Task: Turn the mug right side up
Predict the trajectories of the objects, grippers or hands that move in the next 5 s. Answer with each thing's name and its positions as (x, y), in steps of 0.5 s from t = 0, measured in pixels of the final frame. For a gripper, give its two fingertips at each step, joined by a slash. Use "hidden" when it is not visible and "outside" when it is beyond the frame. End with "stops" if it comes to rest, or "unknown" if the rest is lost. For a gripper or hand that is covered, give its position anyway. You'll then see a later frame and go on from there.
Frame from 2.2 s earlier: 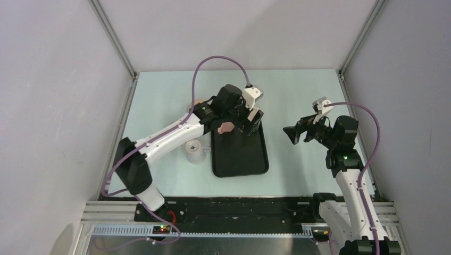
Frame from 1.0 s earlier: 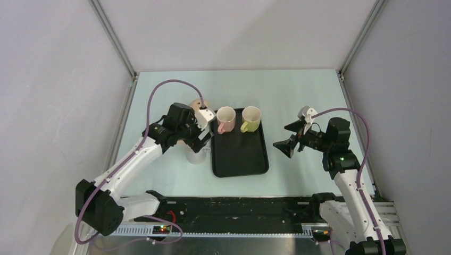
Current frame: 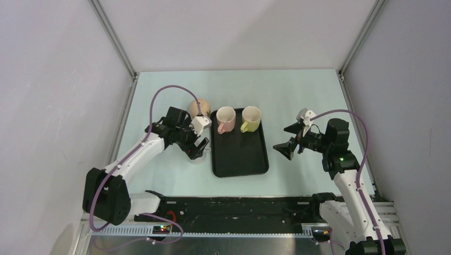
white mug: (195, 151) (195, 151) (195, 151) (196, 153) (196, 154) (200, 150) (210, 146) (215, 145) (219, 145) (222, 145) (224, 147)
robot's left gripper: (191, 141)/(202, 154) (190, 142)/(201, 155) (192, 144)/(201, 154) (192, 144)/(200, 154) (191, 146)/(199, 155) (192, 140)/(200, 149) (201, 134)/(208, 142) (209, 136)/(215, 140) (211, 136)/(217, 138) (215, 136)/(220, 137) (217, 138)/(221, 138)
robot's right gripper: (273, 146)/(283, 129) (274, 146)/(284, 129) (274, 146)/(284, 129) (274, 146)/(284, 129) (274, 146)/(284, 129) (274, 147)/(283, 130) (273, 146)/(284, 129) (270, 149)/(278, 128) (271, 144)/(275, 123) (270, 143)/(270, 125) (258, 141)/(259, 131)

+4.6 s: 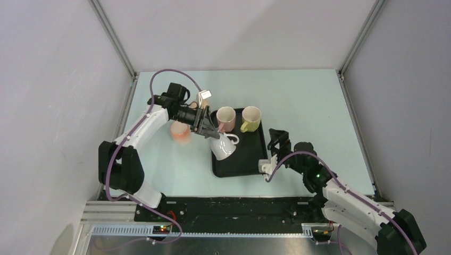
white mug: (223, 146) (225, 148) (227, 151) (228, 155) (227, 156) (226, 157) (226, 157) (225, 157) (224, 156) (224, 155) (226, 153)
robot's left gripper: (216, 137)/(220, 137) (218, 139)/(221, 138) (221, 142)/(224, 141) (223, 146)/(226, 146) stops
robot's right gripper: (270, 146)/(269, 130) (255, 142)/(256, 132) (239, 148)/(239, 143) (235, 146)/(234, 144) (236, 150)/(234, 148) (234, 152)/(232, 150) (233, 150)/(232, 149) stops

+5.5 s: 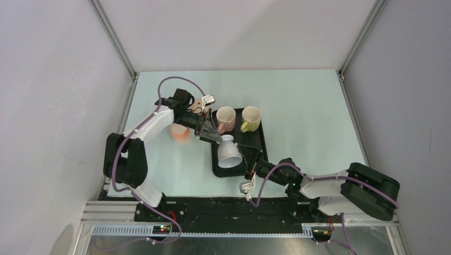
white mug: (229, 152) (237, 154) (245, 156) (252, 142) (255, 136) stops
robot's left gripper: (219, 143)/(222, 140) (210, 131)/(215, 131) (200, 124)/(207, 126) (186, 126)/(197, 130) (175, 128)/(187, 134) (174, 131)/(187, 136) (172, 130)/(185, 135) (168, 130)/(183, 136) (166, 130)/(182, 136) (163, 132)/(179, 137) (161, 123)/(178, 128)
robot's right gripper: (237, 147)/(237, 145) (247, 151)/(247, 149) (255, 155)/(255, 152) (262, 146)/(263, 143) (263, 143)/(265, 141) (261, 140)/(263, 138) (260, 135)/(262, 133) (261, 138)/(263, 136) (260, 144)/(262, 139) (259, 150)/(265, 137) (265, 148)/(273, 131)

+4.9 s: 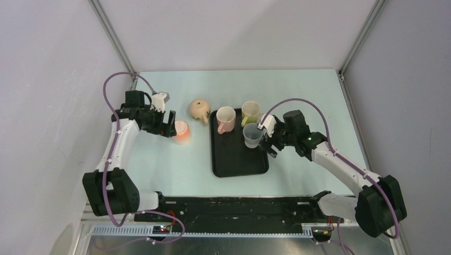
orange mug: (180, 133) (180, 133) (179, 132) (179, 137) (180, 143) (179, 145) (177, 144) (179, 146) (180, 144) stops
robot's left gripper: (159, 129)/(176, 133) (169, 124)/(186, 126) (169, 127)/(187, 128) (172, 128)/(187, 130) (174, 134)/(185, 143) (174, 136)/(182, 151) (169, 129)/(181, 143) (170, 141)/(185, 149) (172, 140)/(185, 149) (174, 136)/(179, 150) (178, 134)/(178, 150)

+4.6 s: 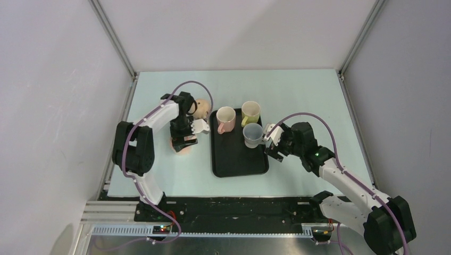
orange mug: (181, 143) (183, 143) (183, 146) (183, 146) (183, 146) (186, 144) (198, 136) (215, 141) (226, 145) (229, 154) (229, 161)
robot's left gripper: (176, 135)/(178, 151) (177, 133)/(178, 150) (177, 135)/(183, 152) (176, 140)/(185, 154) (176, 141)/(185, 153) (178, 137)/(187, 149) (188, 130)/(196, 143) (214, 137)/(217, 146) (221, 140)/(222, 148) (225, 150)/(226, 158) (225, 158)/(225, 165)
robot's right gripper: (269, 150)/(277, 133) (269, 150)/(277, 133) (269, 150)/(277, 133) (269, 149)/(277, 133) (269, 149)/(277, 133) (269, 149)/(277, 132) (266, 148)/(268, 128) (255, 134)/(254, 121) (246, 137)/(247, 134) (239, 143)/(238, 143) (235, 148)/(235, 149)

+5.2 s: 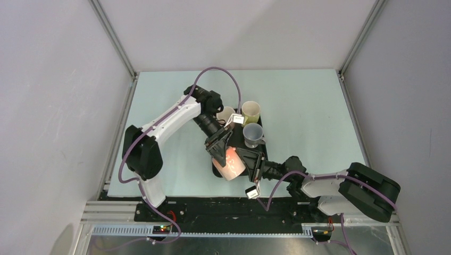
orange mug: (228, 163) (230, 166) (235, 166) (244, 167) (250, 165) (253, 162) (251, 160) stops
robot's left gripper: (226, 159)/(226, 165) (227, 157)/(226, 165) (213, 138)/(214, 149) (195, 130)/(204, 143) (196, 113)/(210, 122) (199, 109)/(213, 117) (195, 109)/(210, 116) (193, 110)/(209, 117) (186, 115)/(202, 121) (186, 115)/(203, 119) (188, 105)/(205, 106)
robot's right gripper: (235, 149)/(235, 149) (236, 150)/(236, 151) (241, 154)/(241, 153) (253, 160)/(253, 158) (264, 163)/(264, 161) (265, 164)/(265, 161) (263, 164)/(263, 161) (262, 168)/(263, 153) (267, 160)/(270, 143) stops

